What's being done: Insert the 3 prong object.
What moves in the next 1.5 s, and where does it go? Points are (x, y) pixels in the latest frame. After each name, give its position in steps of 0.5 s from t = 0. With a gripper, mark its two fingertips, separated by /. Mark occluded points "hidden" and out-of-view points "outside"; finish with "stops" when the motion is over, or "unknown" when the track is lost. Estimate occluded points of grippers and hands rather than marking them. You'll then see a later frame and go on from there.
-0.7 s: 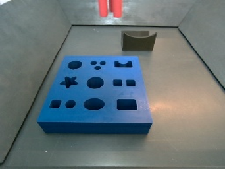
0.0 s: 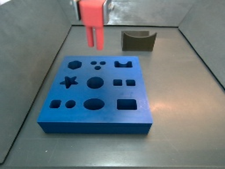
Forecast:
red three-prong peg: (94, 20) (92, 40) (94, 43) (95, 46)
robot gripper: (79, 20)/(106, 23) (81, 36)/(100, 44) (82, 39)/(101, 48) (84, 42)/(102, 51)

